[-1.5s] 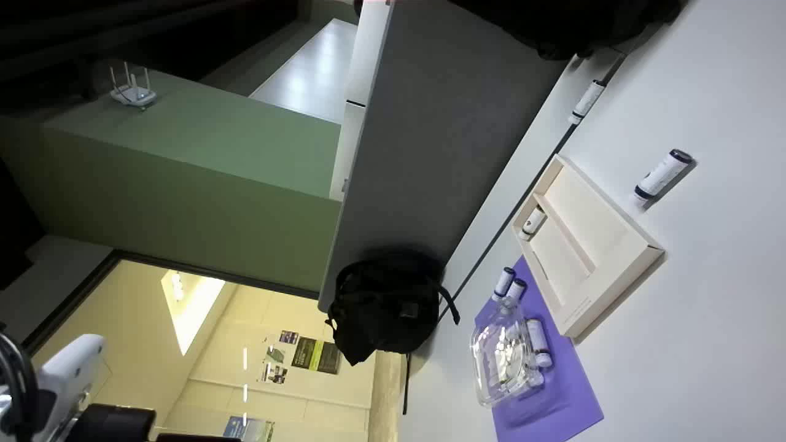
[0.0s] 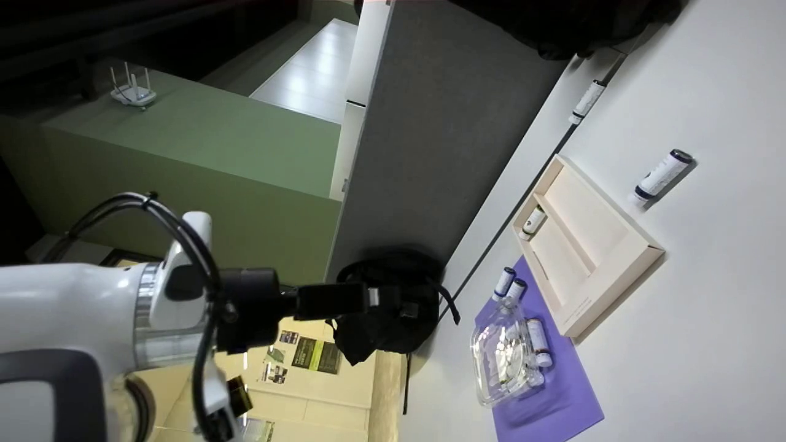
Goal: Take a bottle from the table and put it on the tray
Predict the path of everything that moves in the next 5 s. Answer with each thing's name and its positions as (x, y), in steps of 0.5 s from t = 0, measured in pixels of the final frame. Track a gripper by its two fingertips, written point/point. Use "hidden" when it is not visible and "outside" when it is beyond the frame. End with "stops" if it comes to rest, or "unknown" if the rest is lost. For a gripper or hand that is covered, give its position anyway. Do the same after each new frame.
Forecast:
white cylindrical bottle with dark bands: (661, 177) (661, 177) (661, 177) (661, 177) (661, 177) (661, 177) (661, 177) (661, 177) (661, 177) (622, 169) (577, 160)
gripper: (394, 292)/(363, 298) (459, 248)/(420, 252) (477, 226)/(431, 224) (516, 169)/(458, 159) (518, 166)/(460, 157) (519, 164)/(462, 154) (563, 151)/(513, 142) (670, 162)/(617, 143) (689, 179)/(643, 158) (676, 174)/(654, 165) (607, 155)/(591, 149)

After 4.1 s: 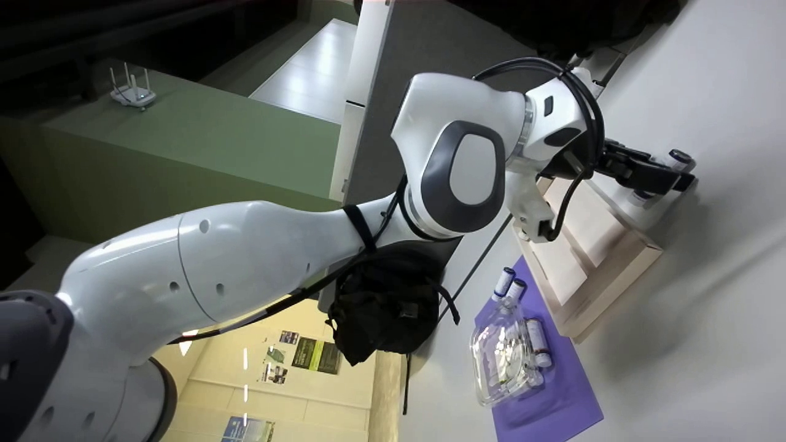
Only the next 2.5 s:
white cylindrical bottle with dark bands: (661, 177) (616, 168) (571, 158) (556, 195) (572, 213) (581, 211)
gripper: (688, 180)/(646, 161) (673, 173)/(654, 165) (592, 154)/(578, 148) (567, 200)/(555, 194) (588, 219)/(576, 211) (600, 211)/(589, 201)

